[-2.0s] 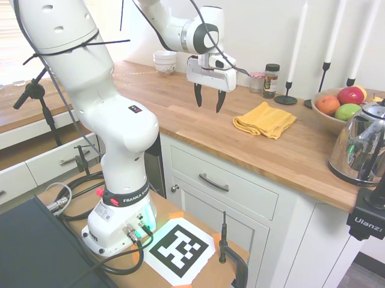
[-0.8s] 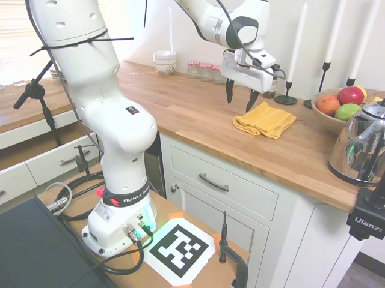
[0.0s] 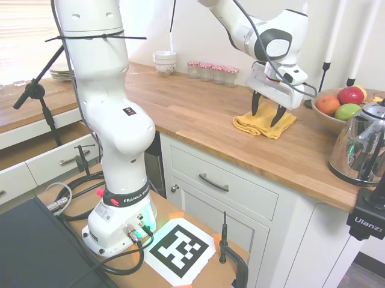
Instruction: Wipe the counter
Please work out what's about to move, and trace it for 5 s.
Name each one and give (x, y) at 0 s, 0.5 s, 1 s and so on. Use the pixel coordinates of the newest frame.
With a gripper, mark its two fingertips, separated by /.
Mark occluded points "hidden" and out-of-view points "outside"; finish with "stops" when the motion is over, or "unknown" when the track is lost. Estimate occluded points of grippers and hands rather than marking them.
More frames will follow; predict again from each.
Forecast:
gripper: (272, 124)/(255, 114) (274, 128)/(258, 118) (273, 130)/(257, 119) (269, 130)/(258, 122) (268, 129)/(262, 125) (256, 125)/(256, 125) (242, 114)/(242, 114) (237, 111)/(237, 111) (234, 106)/(234, 106) (235, 106)/(229, 103) (242, 108)/(231, 102)

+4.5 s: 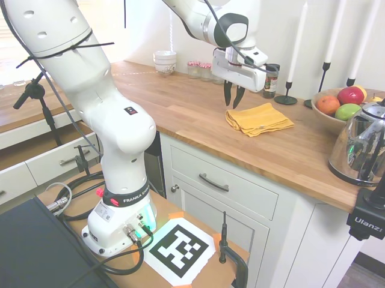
yellow cloth: (259, 120) (259, 120) (259, 120) (259, 120) (259, 120) (259, 120) (259, 120) (259, 120) (259, 121) (256, 120) (245, 117)
gripper: (234, 105)/(230, 104) (241, 108)/(230, 102) (257, 110)/(241, 101) (268, 113)/(252, 104) (274, 119)/(258, 110) (272, 124)/(256, 115) (271, 125)/(256, 116) (270, 125)/(256, 117) (266, 123)/(259, 119) (262, 121)/(261, 120) (257, 118)/(256, 118)

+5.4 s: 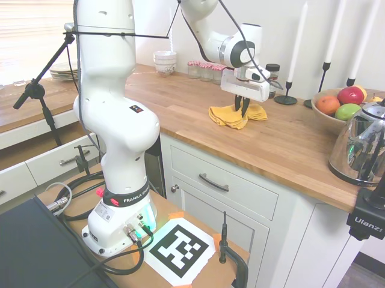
yellow cloth: (236, 115) (210, 108) (189, 104) (187, 104) (204, 108) (233, 115) (253, 121) (268, 125) stops
gripper: (240, 114)/(239, 113) (212, 106)/(211, 106) (192, 103)/(191, 103) (189, 103)/(188, 103) (213, 107)/(212, 107) (240, 112)/(239, 111) (259, 119)/(258, 119) (273, 125)/(272, 124) (277, 127)/(276, 126) (277, 123)/(273, 121) (279, 117)/(270, 113)

